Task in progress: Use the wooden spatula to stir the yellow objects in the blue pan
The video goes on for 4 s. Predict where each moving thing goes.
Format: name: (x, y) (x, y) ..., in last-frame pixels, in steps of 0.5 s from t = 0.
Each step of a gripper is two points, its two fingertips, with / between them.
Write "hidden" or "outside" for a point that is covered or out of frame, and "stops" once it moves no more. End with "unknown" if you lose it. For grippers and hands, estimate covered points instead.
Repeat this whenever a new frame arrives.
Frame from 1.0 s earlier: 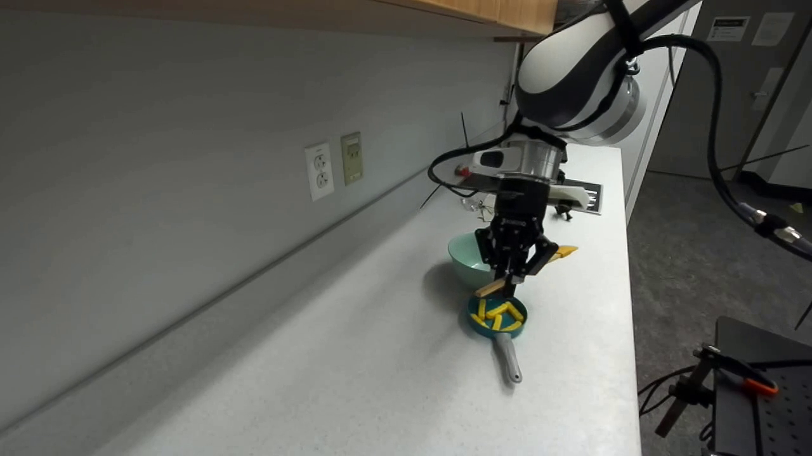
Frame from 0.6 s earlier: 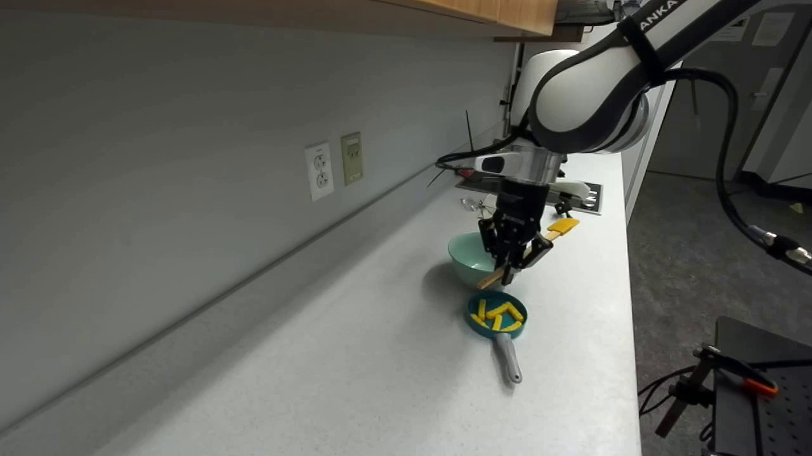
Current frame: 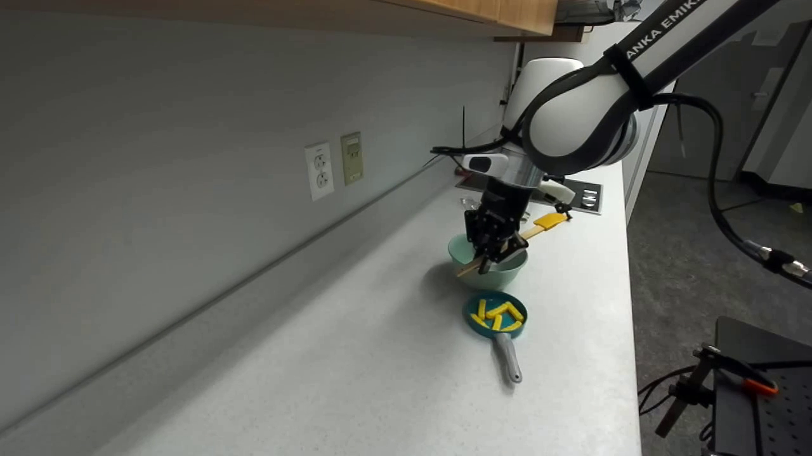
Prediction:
wooden spatula with yellow head: (515, 243) (501, 243) (492, 243) (492, 253) (492, 261) stops
gripper: (477, 269)/(483, 274) (462, 266)/(467, 271) (461, 266)/(466, 269) (464, 269)/(473, 275) (453, 258)/(481, 274) (458, 246)/(492, 266) (496, 246)/(540, 266) (543, 256)/(608, 267) (551, 238)/(618, 240)

